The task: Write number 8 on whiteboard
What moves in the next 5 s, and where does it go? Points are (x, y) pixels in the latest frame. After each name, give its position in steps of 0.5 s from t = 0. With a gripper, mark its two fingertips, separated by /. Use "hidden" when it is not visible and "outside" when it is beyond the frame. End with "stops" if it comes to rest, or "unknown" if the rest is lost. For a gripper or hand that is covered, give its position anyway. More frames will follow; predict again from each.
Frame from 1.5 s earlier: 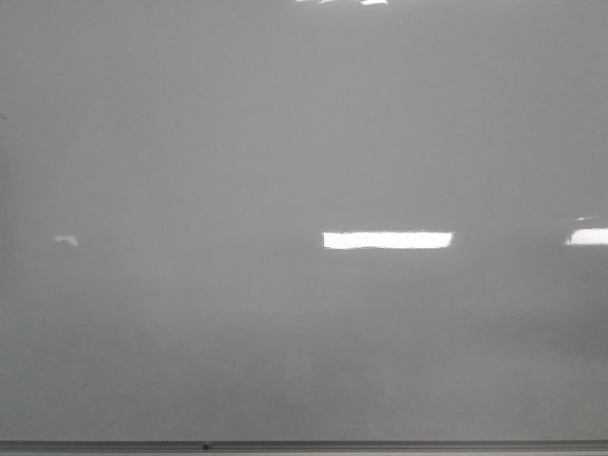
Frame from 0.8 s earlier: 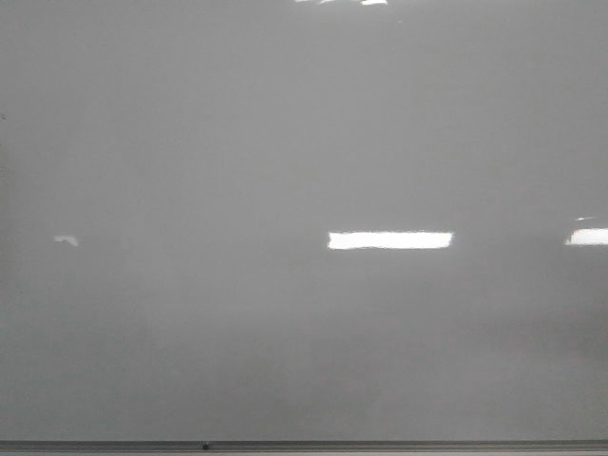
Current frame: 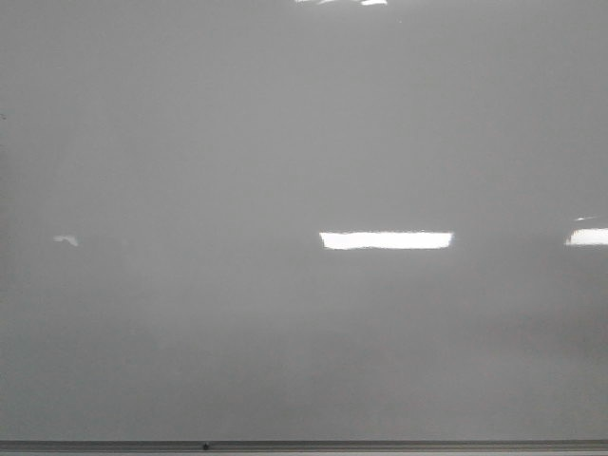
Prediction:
black whiteboard marker with taped red magnet: hidden hidden hidden hidden hidden hidden hidden hidden (129, 124) (153, 140) (157, 139)
robot's left gripper: outside outside outside outside outside outside/(12, 250) outside/(6, 251) outside (114, 191)/(107, 202) (140, 202)/(131, 215) (151, 191)/(143, 205)
robot's right gripper: outside outside outside outside outside outside outside outside (595, 79)/(605, 79) (162, 97)/(230, 88) (154, 145)/(177, 138)

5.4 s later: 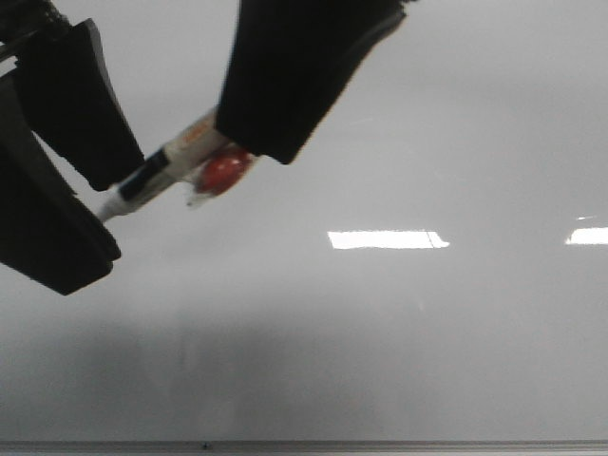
black whiteboard marker with taped red magnet: (209, 132) (307, 102) (334, 87) (276, 148) (342, 252) (338, 205) (308, 117) (277, 29) (203, 32) (92, 22) (44, 15)
robot's left gripper: (163, 154)/(143, 220) outside outside outside outside outside outside outside outside outside/(50, 31) (50, 14)/(43, 33)
robot's right gripper: (211, 135)/(229, 130) (401, 120)/(415, 115) (331, 80)/(348, 78) (269, 150)/(286, 147) (384, 256)/(400, 252) (254, 268)/(272, 262) (352, 121)/(369, 121) (266, 83)/(284, 80) (221, 43)/(224, 21) (83, 32)/(89, 4) (17, 10)/outside

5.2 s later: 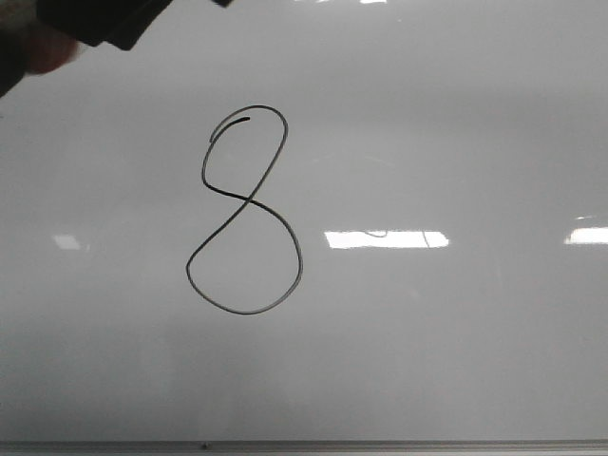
black whiteboard marker with taped red magnet: (33, 13) hidden hidden hidden hidden (1, 180) stops
robot's left gripper: (45, 23)/(39, 38) (27, 49)/(29, 59) outside outside (28, 227)/(41, 225) (24, 227)/(53, 223) outside/(40, 171) outside outside outside outside
robot's right gripper: (18, 13)/outside outside outside outside outside outside outside outside stops

